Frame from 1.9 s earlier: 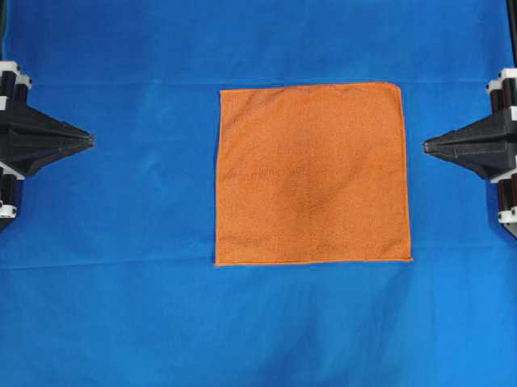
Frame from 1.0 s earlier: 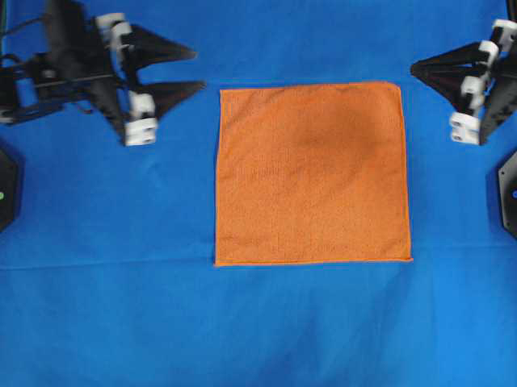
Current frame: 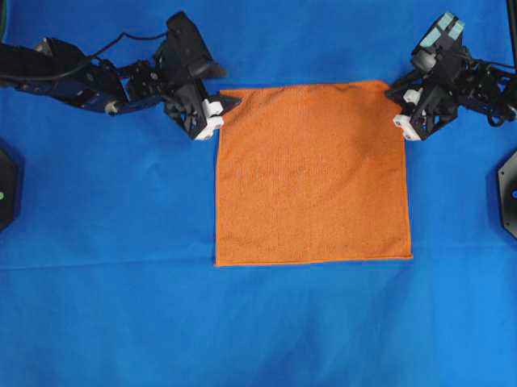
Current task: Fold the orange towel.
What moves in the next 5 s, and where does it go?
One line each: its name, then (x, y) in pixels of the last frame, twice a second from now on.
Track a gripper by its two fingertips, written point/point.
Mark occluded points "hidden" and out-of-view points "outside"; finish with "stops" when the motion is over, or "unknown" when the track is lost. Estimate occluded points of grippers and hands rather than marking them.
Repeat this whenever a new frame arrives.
orange towel: (313, 173) (313, 170) (313, 166) (313, 179) (313, 192) (313, 204) (313, 209) stops
robot's left gripper: (229, 71)/(243, 101) (234, 90)/(235, 93) (235, 84)/(237, 87) (240, 93)/(241, 96) (230, 154)/(230, 157) (221, 207)/(221, 210) (221, 222)/(221, 225) (221, 222)/(220, 226) (218, 200)/(217, 230) (227, 160)/(227, 192) (229, 155)/(231, 185)
robot's right gripper: (382, 99)/(397, 80) (385, 95)/(393, 83) (387, 84)/(395, 73) (386, 98)/(394, 87) (400, 148)/(406, 135) (403, 188)/(408, 175) (406, 216)/(410, 203) (403, 238)/(407, 225) (387, 256)/(397, 216) (395, 200)/(409, 159) (393, 186)/(412, 149)

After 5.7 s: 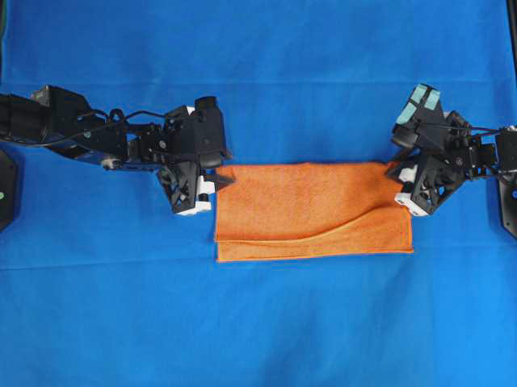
orange towel: (313, 212) (319, 188) (325, 163) (330, 143) (330, 141) (337, 131) (361, 136) (385, 141) (382, 147) (330, 152) (307, 154)
robot's left gripper: (231, 155)/(233, 182) (230, 175)/(230, 179) (224, 149)/(224, 154) (224, 136)/(224, 141) (255, 178)/(255, 183) (316, 216)/(316, 221) (343, 226)/(342, 231) (406, 231)/(405, 237) (408, 236)/(408, 241) (312, 234)/(312, 238) (292, 236)/(292, 247)
robot's right gripper: (386, 188)/(398, 161) (390, 179)/(396, 166) (405, 147)/(413, 133) (418, 129)/(425, 114) (393, 94)/(402, 80) (347, 42)/(356, 28) (322, 30)/(331, 16) (376, 34)/(386, 21) (362, 48)/(371, 35) (296, 60)/(303, 47) (285, 65)/(292, 52)

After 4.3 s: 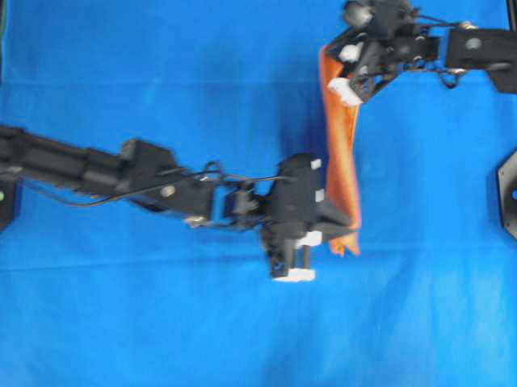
orange towel: (342, 151) (312, 153) (299, 154) (294, 155) (294, 155) (294, 155) (294, 155) (293, 153) (293, 152) (292, 150) (293, 147)
robot's left gripper: (353, 231)/(353, 236) (294, 239)/(294, 243) (276, 226)/(275, 268) (246, 196)/(245, 240) (224, 118)/(230, 162) (225, 91)/(233, 134) (249, 47)/(263, 85) (259, 52)/(274, 84) (265, 65)/(267, 69) (265, 65)/(267, 68) (268, 56)/(270, 60)
robot's right gripper: (319, 55)/(327, 42) (285, 63)/(292, 50) (278, 81)/(298, 42) (288, 96)/(305, 56) (345, 114)/(360, 72) (351, 98)/(368, 57) (322, 78)/(342, 44) (326, 88)/(345, 58) (329, 79)/(337, 67) (329, 75)/(336, 64) (332, 67)/(340, 56)

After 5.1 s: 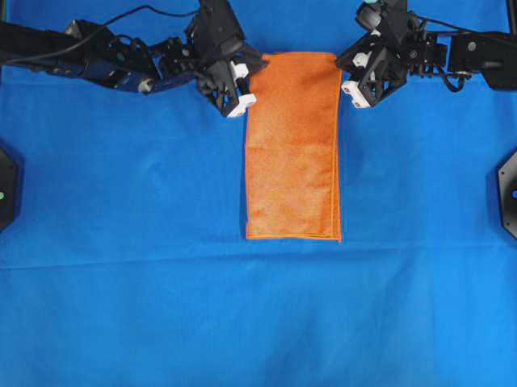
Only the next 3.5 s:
orange towel: (293, 146) (293, 162) (293, 179) (292, 192) stops
robot's left gripper: (267, 59)/(269, 63) (267, 102)/(268, 106) (261, 172)/(261, 177) (258, 205)/(258, 209) (253, 201)/(254, 218) (247, 190)/(247, 222) (220, 173)/(217, 210) (158, 151)/(153, 192)
robot's right gripper: (332, 68)/(340, 56) (340, 114)/(346, 100) (348, 179)/(351, 164) (348, 210)/(350, 195) (343, 213)/(346, 197) (335, 223)/(341, 180) (375, 197)/(379, 146) (426, 177)/(429, 123)

